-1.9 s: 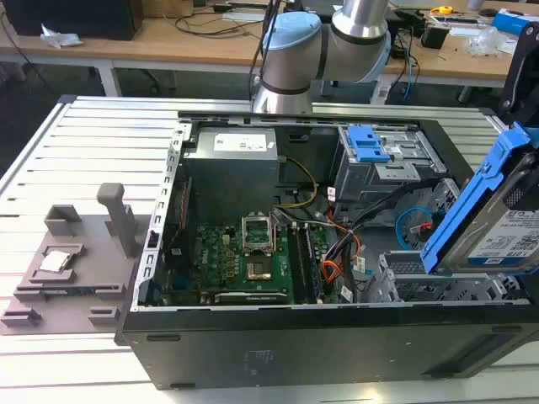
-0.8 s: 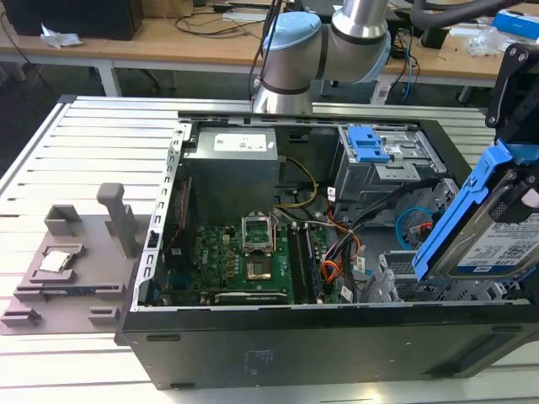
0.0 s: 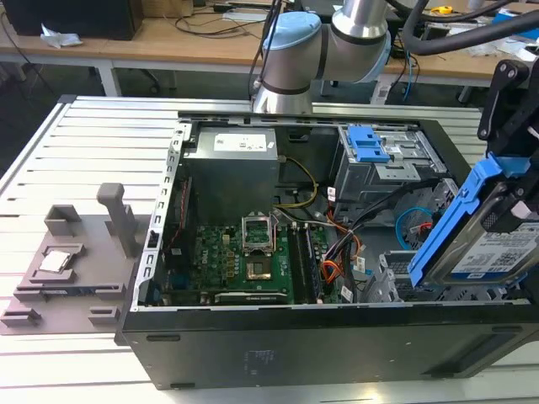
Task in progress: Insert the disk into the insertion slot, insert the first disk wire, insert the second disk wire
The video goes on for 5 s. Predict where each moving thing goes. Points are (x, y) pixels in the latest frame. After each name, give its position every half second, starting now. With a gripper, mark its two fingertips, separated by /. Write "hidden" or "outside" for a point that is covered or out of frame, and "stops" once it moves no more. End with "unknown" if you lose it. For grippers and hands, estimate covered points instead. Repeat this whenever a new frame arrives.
hard disk in blue caddy: (503, 226) (501, 227) (499, 230) (496, 230) (491, 226) (483, 218) (476, 213) (474, 215) (471, 220) (467, 226) (463, 231)
gripper: (477, 196)/(493, 221) (474, 200)/(490, 225) (472, 203)/(487, 228) (470, 206)/(485, 231) (466, 203)/(480, 227) (452, 191)/(465, 214) (447, 188)/(459, 210) (446, 190)/(458, 211) (442, 195)/(454, 217) (437, 203)/(448, 224) (433, 208)/(444, 230)

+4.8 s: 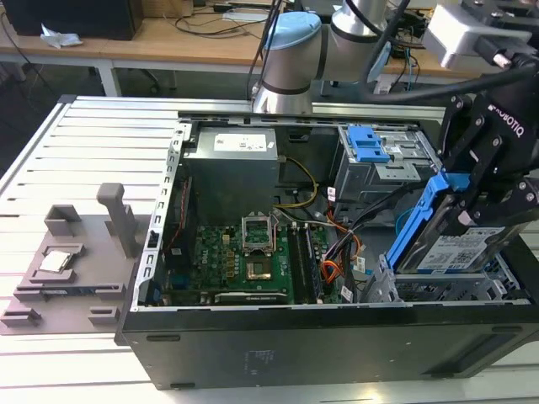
hard disk in blue caddy: (464, 229) (460, 233) (457, 237) (454, 241) (435, 267) (417, 292) stops
gripper: (435, 206)/(445, 228) (432, 211)/(442, 232) (428, 216)/(438, 238) (426, 220)/(435, 241) (425, 220)/(435, 242) (424, 217)/(437, 245) (426, 223)/(434, 239) (430, 231)/(430, 232) (429, 231)/(430, 232) (442, 231)/(443, 232) (442, 233)/(442, 234)

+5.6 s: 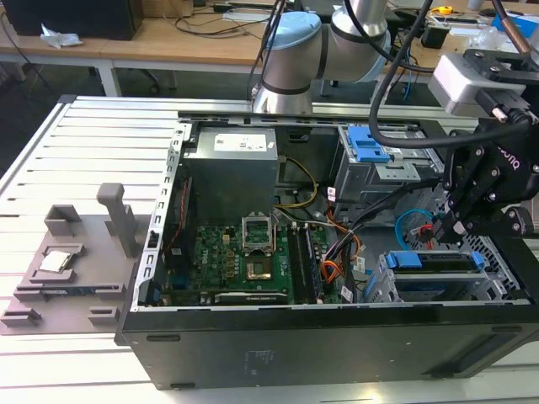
gripper: (442, 235)/(442, 235) (442, 235)/(442, 236) (442, 235)/(442, 236) (440, 233)/(443, 238) (436, 223)/(448, 248) (437, 223)/(449, 248) (438, 225)/(450, 250) (439, 224)/(450, 249) (435, 217)/(446, 240) stops

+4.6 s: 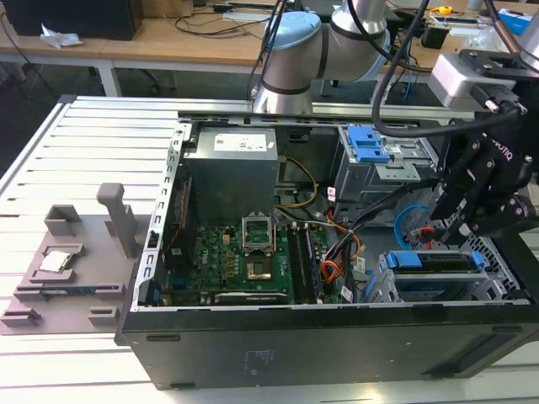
red-orange power wire with black connector: (426, 236) (426, 236) (426, 236) (426, 236) (425, 237) (424, 237) (427, 237) (429, 238) (433, 241) (436, 245) (440, 249)
gripper: (436, 215)/(448, 238) (436, 218)/(448, 241) (433, 216)/(444, 238) (432, 220)/(443, 242) (433, 223)/(441, 239) (436, 229)/(438, 233) (436, 229)/(438, 234) (443, 230)/(445, 235) (450, 243)/(452, 248) (453, 250)/(456, 255) (455, 255)/(457, 260)

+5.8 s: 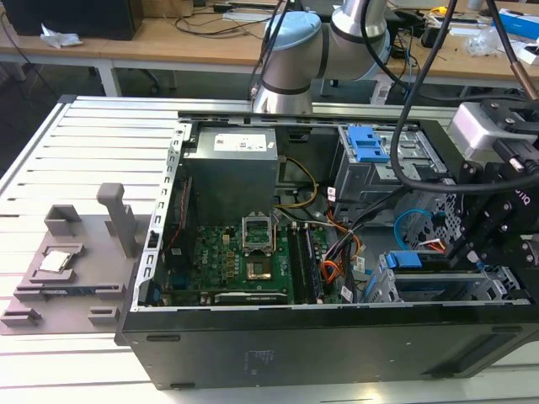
red-orange power wire with black connector: (446, 255) (442, 251) (439, 248) (439, 248) (439, 247) (438, 247) (438, 247) (438, 247) (439, 249) (443, 249) (446, 248)
gripper: (453, 257)/(456, 262) (451, 254)/(453, 259) (446, 245)/(449, 250) (447, 244)/(449, 249) (447, 245)/(449, 249) (445, 245)/(448, 250) (445, 248)/(447, 253) (445, 248)/(447, 253) (444, 246)/(448, 255) (448, 240)/(453, 250) (453, 233)/(458, 243)

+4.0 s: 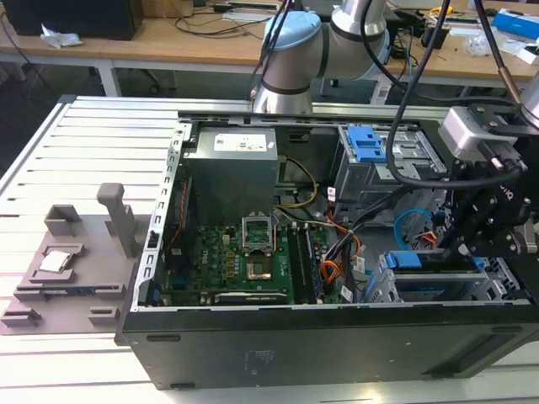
gripper: (444, 246)/(448, 255) (448, 240)/(453, 250) (453, 233)/(458, 243) (460, 232)/(460, 233) (463, 228)/(463, 228) (463, 228)/(464, 228) (463, 228)/(464, 228) (463, 228)/(464, 228) (463, 227)/(464, 228) (459, 218)/(469, 237) (459, 217)/(470, 236)

